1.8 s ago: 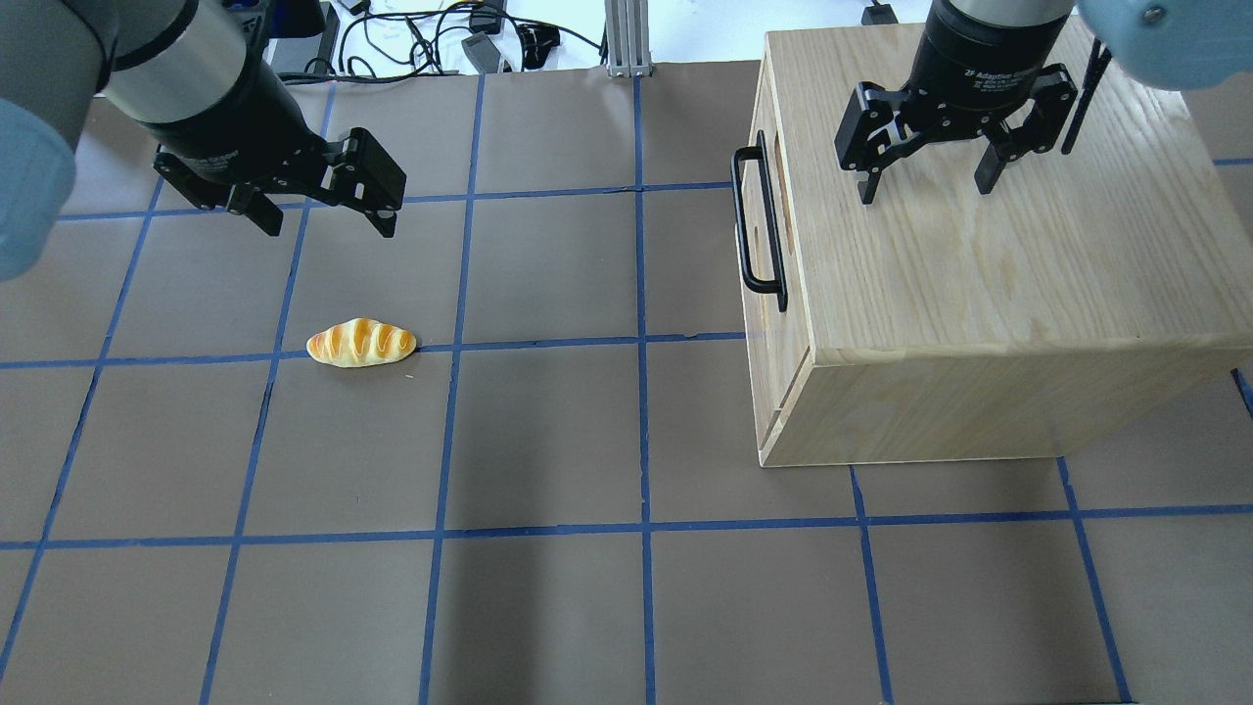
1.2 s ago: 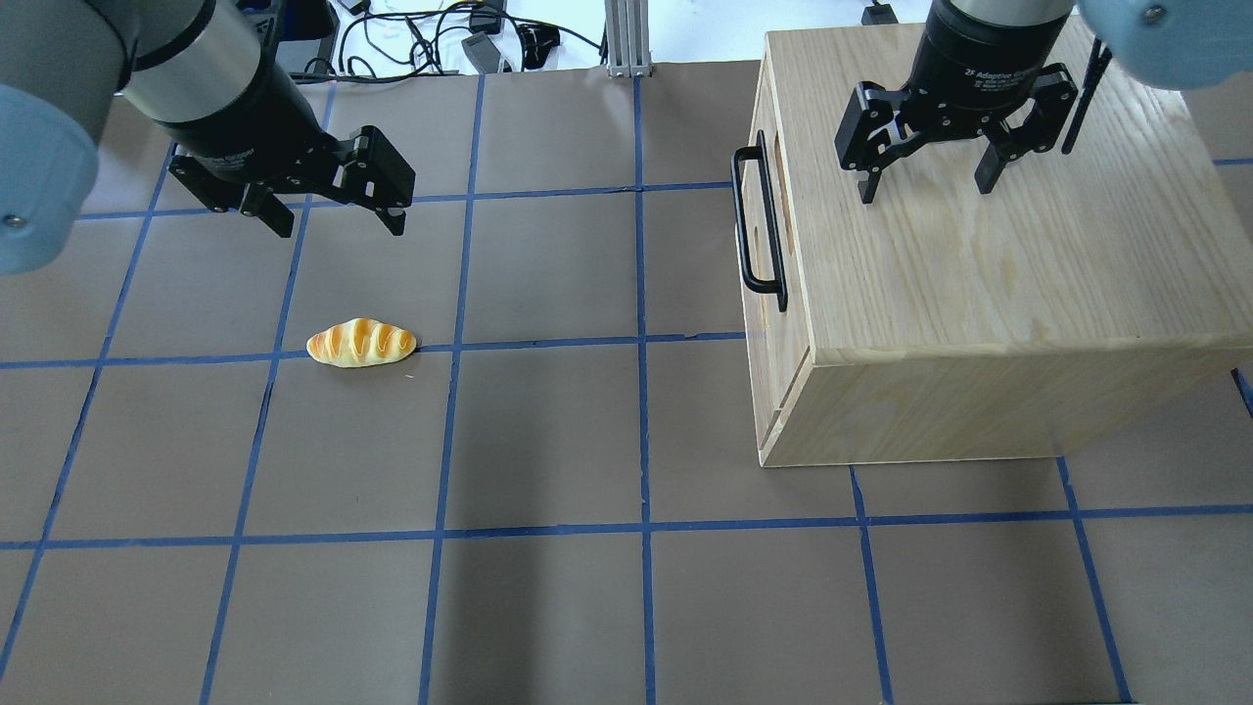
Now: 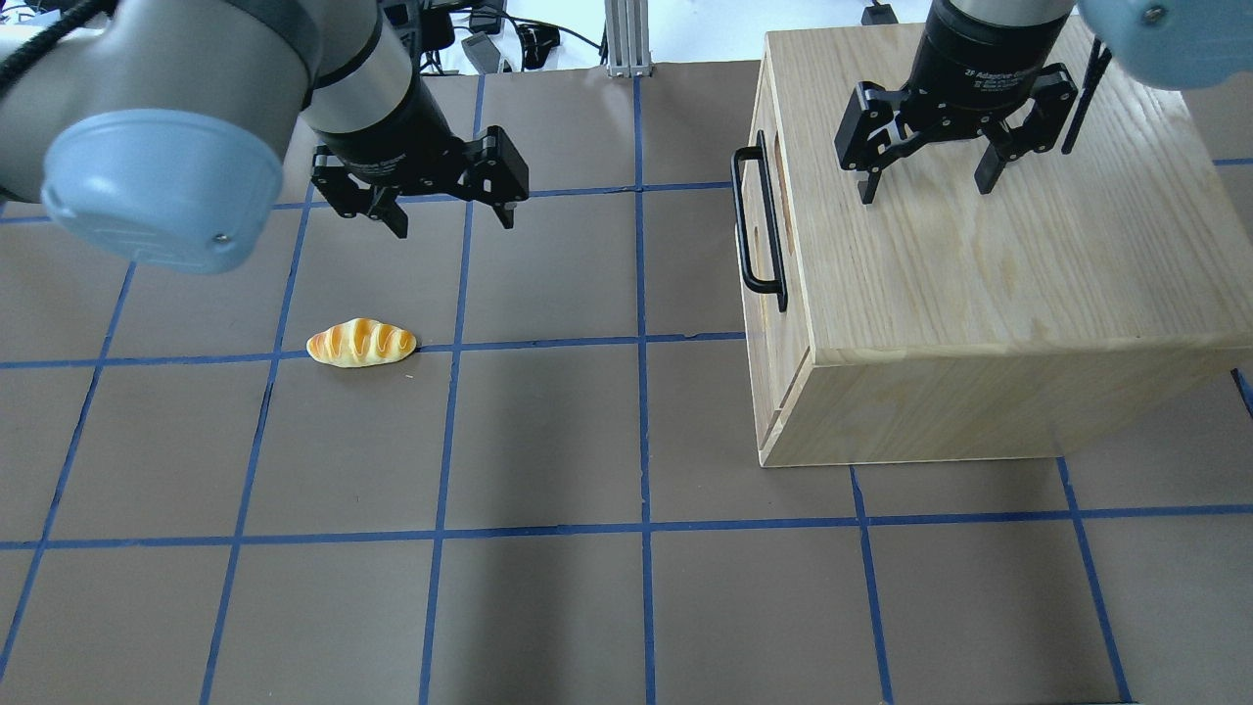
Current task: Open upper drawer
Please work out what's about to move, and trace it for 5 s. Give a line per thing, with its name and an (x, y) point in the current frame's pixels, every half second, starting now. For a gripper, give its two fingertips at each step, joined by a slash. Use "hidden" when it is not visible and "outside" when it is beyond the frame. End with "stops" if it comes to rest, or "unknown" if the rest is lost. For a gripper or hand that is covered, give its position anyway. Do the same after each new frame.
wooden drawer with black handle: (932, 231) (932, 231) (932, 231) (932, 231) (934, 231) (934, 231) (934, 231) (926, 231) (891, 232) (856, 233) (818, 235)
left gripper: (401, 235)/(509, 227) (552, 243)/(649, 212) (635, 251)/(727, 213) (662, 251)/(752, 211) (674, 258)/(766, 222) (668, 253)/(760, 226) (663, 252)/(755, 229) (654, 251)/(747, 231) (622, 248)/(712, 231) (587, 237)/(675, 221) (551, 233)/(638, 218)

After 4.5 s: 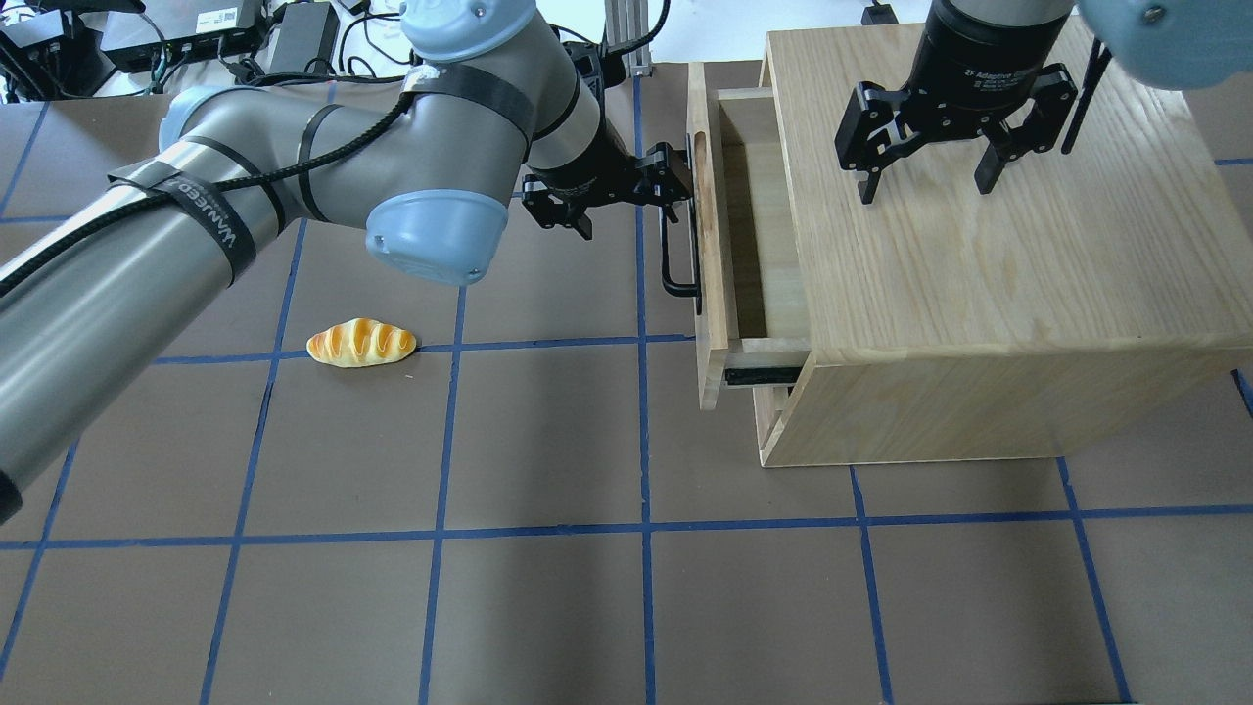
wooden drawer with black handle: (856, 233) (818, 235) (782, 236) (751, 237) (729, 239) (720, 239) stops
left gripper: (587, 237)/(675, 221) (551, 233)/(638, 218) (517, 233)/(603, 221) (487, 233)/(573, 223) (463, 233)/(547, 225) (437, 228)/(525, 219) (361, 223)/(456, 211) (269, 220)/(379, 211) (252, 214)/(365, 207) (231, 219)/(350, 213) (227, 222)/(347, 216)

